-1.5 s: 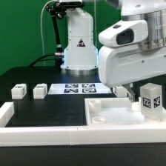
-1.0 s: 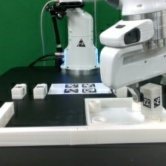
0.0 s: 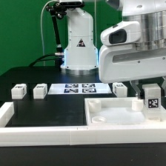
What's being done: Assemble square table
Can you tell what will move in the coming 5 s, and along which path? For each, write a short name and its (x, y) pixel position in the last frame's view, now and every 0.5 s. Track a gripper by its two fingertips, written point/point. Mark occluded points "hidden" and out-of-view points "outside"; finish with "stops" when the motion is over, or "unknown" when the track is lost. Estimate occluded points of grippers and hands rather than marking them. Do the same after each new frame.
gripper: (144, 99)/(159, 97) (146, 98)/(160, 99) (148, 97)/(160, 100) (140, 97)/outside (137, 99)/outside (138, 101)/outside (141, 103)/(162, 96) (147, 101)/(157, 98) (147, 100)/(159, 98) (146, 99)/(161, 100) (148, 98)/(162, 101)

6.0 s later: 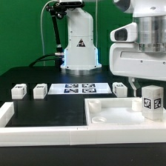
gripper: (142, 97)/outside (140, 100)/outside (142, 101)/outside (144, 101)/outside (150, 100)/(161, 98) (148, 100)/(163, 99) (148, 99)/(163, 101) (147, 99)/(163, 102) (141, 98)/outside (140, 100)/outside (146, 101)/outside

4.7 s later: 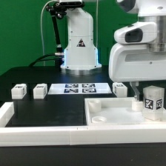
gripper: (143, 101)/outside (145, 102)/outside (143, 104)/(162, 97) (148, 102)/(157, 99) (147, 101)/(159, 100) (147, 101)/(161, 101) (148, 100)/(161, 102) (149, 100)/(161, 103) (141, 99)/outside (139, 100)/outside (141, 102)/outside

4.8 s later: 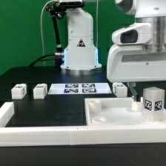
gripper: (141, 101)/outside (141, 103)/outside (149, 102)/(161, 100) (148, 102)/(162, 101) (148, 101)/(162, 102) (148, 100)/(161, 103) (150, 100)/(159, 103) (152, 100)/(157, 103) (147, 98)/(162, 105) (142, 99)/outside (138, 101)/outside

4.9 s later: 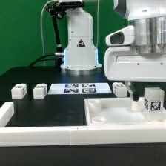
white tagged table leg: (154, 105) (154, 105) (154, 105) (152, 105) (148, 105) (145, 106) stops
white square tabletop: (126, 114) (126, 114) (126, 114) (124, 113) (121, 113) (118, 112) stops
gripper: (138, 101)/outside (137, 103)/outside (141, 102)/(165, 100) (146, 102)/(160, 101) (144, 101)/(159, 102) (137, 101)/(151, 103) (130, 96)/(160, 100) (126, 85)/(158, 85) (126, 86)/(158, 86) (122, 88)/(151, 87) (121, 88)/(150, 87)

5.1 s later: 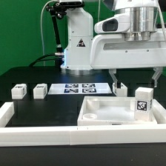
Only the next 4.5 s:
gripper: (121, 88)/(149, 86) (118, 82)/(143, 80) (116, 82)/(140, 81) (117, 83)/(139, 82) (115, 84)/(137, 83) (112, 85)/(134, 84) (114, 82)/(135, 82) (108, 83)/(128, 84) (108, 85)/(129, 85) (109, 88)/(130, 88)

